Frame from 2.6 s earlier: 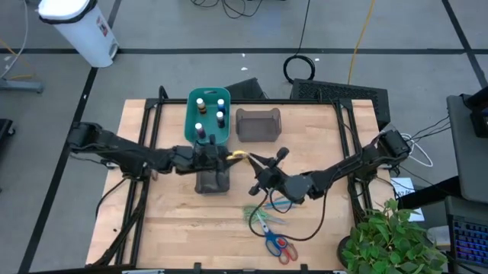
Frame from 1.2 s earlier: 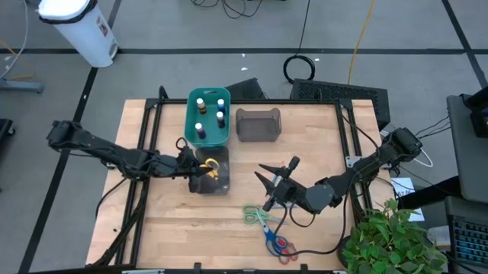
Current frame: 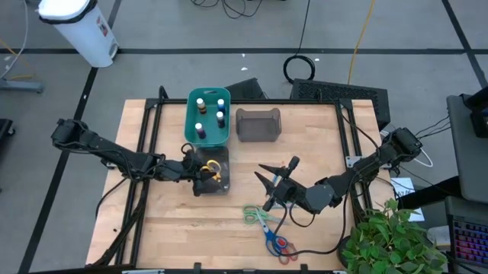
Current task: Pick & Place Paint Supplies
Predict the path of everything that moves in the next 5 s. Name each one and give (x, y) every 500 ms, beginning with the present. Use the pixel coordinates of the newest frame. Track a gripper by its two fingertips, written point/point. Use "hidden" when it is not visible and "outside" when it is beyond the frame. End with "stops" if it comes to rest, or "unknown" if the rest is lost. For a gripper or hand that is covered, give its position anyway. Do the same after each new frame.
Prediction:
robot's left gripper: (215, 169)/(217, 174) (215, 166)/(217, 175) (215, 164)/(217, 173) (215, 161)/(216, 171) (215, 160)/(216, 172) (213, 153)/(216, 169) (208, 147)/(212, 164) (206, 149)/(210, 166) (208, 152)/(212, 168) stops
robot's right gripper: (256, 171)/(260, 165) (256, 171)/(260, 165) (256, 171)/(260, 165) (256, 171)/(260, 165) (256, 171)/(260, 165) (256, 171)/(260, 165) (256, 171)/(260, 165) (253, 180)/(256, 173) (267, 224)/(265, 212) (266, 230)/(264, 219) (254, 222)/(252, 211)

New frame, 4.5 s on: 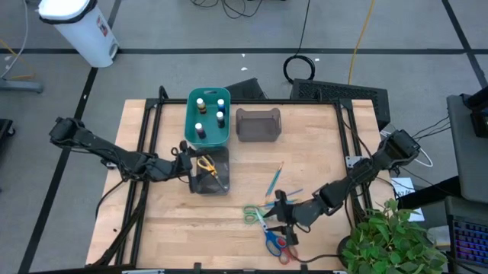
green-handled scissors: (259, 215) (259, 215) (259, 215) (259, 215) (261, 215) (260, 214) (260, 214) (257, 205) (253, 190) (251, 178) (249, 169)
robot's left gripper: (211, 154)/(215, 170) (211, 153)/(215, 170) (211, 153)/(215, 170) (211, 153)/(215, 170) (211, 154)/(215, 170) (211, 155)/(215, 171) (211, 155)/(215, 171) (211, 155)/(215, 171) (211, 155)/(215, 171) (215, 155)/(218, 171) (231, 163)/(233, 180)
robot's right gripper: (266, 230)/(263, 218) (253, 222)/(252, 211) (252, 222)/(250, 210) (249, 223)/(247, 211) (241, 215)/(241, 204) (249, 208)/(249, 199) (252, 201)/(252, 193) (251, 191)/(251, 191) (245, 178)/(245, 177) (249, 150)/(249, 149) (246, 154)/(246, 153)

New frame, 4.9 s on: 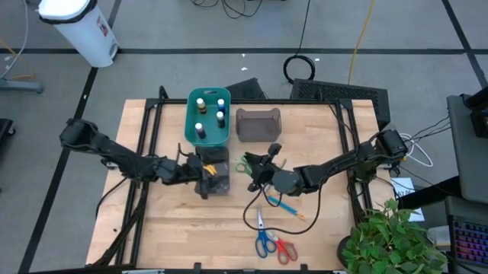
green-handled scissors: (249, 169) (249, 170) (246, 174) (241, 173) (220, 167) (208, 165) (210, 169) (211, 170) stops
robot's left gripper: (225, 160)/(228, 176) (240, 162)/(245, 178) (242, 160)/(246, 173) (244, 170)/(245, 171) (224, 160)/(225, 162) (203, 153)/(204, 154) (209, 161)/(210, 162) (212, 166)/(213, 166) (210, 164)/(213, 168) (208, 158)/(214, 166) (209, 149)/(216, 158)
robot's right gripper: (246, 154)/(246, 153) (245, 156)/(245, 155) (241, 162)/(241, 161) (238, 167)/(239, 164) (250, 166)/(252, 162) stops

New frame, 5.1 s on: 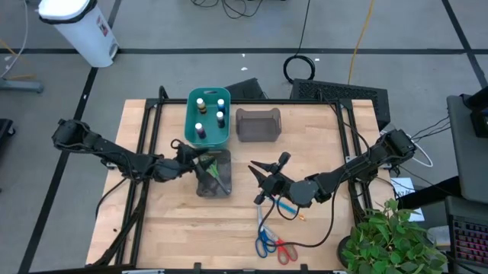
red-handled scissors: (282, 247) (282, 247) (282, 247) (282, 247) (282, 247) (272, 231) (262, 214) (262, 208) (262, 208) (263, 205) (268, 199)
blue-handled scissors: (264, 237) (264, 237) (264, 237) (264, 237) (264, 237) (255, 227) (246, 216) (245, 212) stops
robot's left gripper: (210, 149)/(216, 158) (211, 158)/(213, 170) (210, 159)/(212, 171) (209, 157)/(212, 169) stops
robot's right gripper: (250, 165)/(252, 161) (245, 179)/(246, 175) (251, 216)/(251, 202) (278, 250)/(274, 238) (279, 241)/(276, 235) (275, 241)/(275, 241) (261, 209)/(261, 209) (256, 208)/(256, 206) (271, 232)/(268, 223) (273, 218)/(271, 211) (270, 210)/(269, 205)

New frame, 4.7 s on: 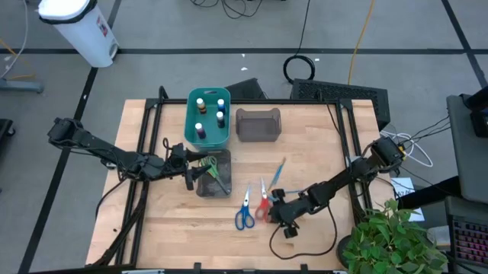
red-handled scissors: (264, 205) (270, 196) (270, 191) (268, 186) (260, 170) (258, 160) (254, 171) (252, 185) (252, 186) (251, 187) (248, 189)
blue paintbrush: (277, 175) (281, 173) (286, 192) (290, 211) stops
thin blue paintbrush: (290, 192) (290, 192) hidden hidden hidden (315, 190) stops
robot's left gripper: (208, 155)/(212, 166) (208, 155)/(212, 166) (208, 155)/(212, 166) (208, 155)/(212, 166) (208, 151)/(212, 161) (215, 151)/(217, 164) (233, 162)/(235, 178) (238, 178)/(236, 195) (241, 171)/(240, 188) (243, 179)/(239, 196) (253, 187)/(248, 202)
robot's right gripper: (276, 215)/(274, 209) (269, 209)/(268, 204) (269, 204)/(268, 201) (261, 200)/(261, 200) (248, 191)/(248, 190) (250, 162)/(250, 162) (248, 188)/(248, 188) (249, 193)/(249, 192) stops

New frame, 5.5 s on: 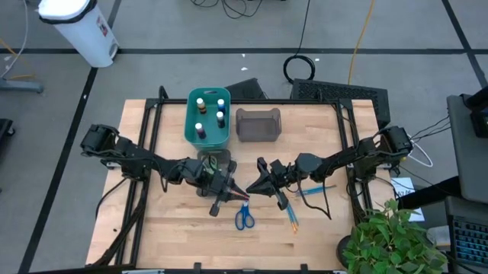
red-handled scissors: (236, 193) (211, 215) (211, 215) (211, 215) (211, 215) (211, 213) (207, 202) (201, 183) (201, 173) (205, 171) (211, 176)
robot's left gripper: (250, 197)/(249, 199) (240, 185)/(239, 185) (211, 223)/(206, 232) (202, 221)/(200, 229) (200, 221)/(199, 228) (198, 222)/(197, 223) (197, 218)/(197, 219) (186, 195)/(185, 196) (182, 165)/(181, 165) (186, 165)/(185, 165) (196, 173)/(195, 174)

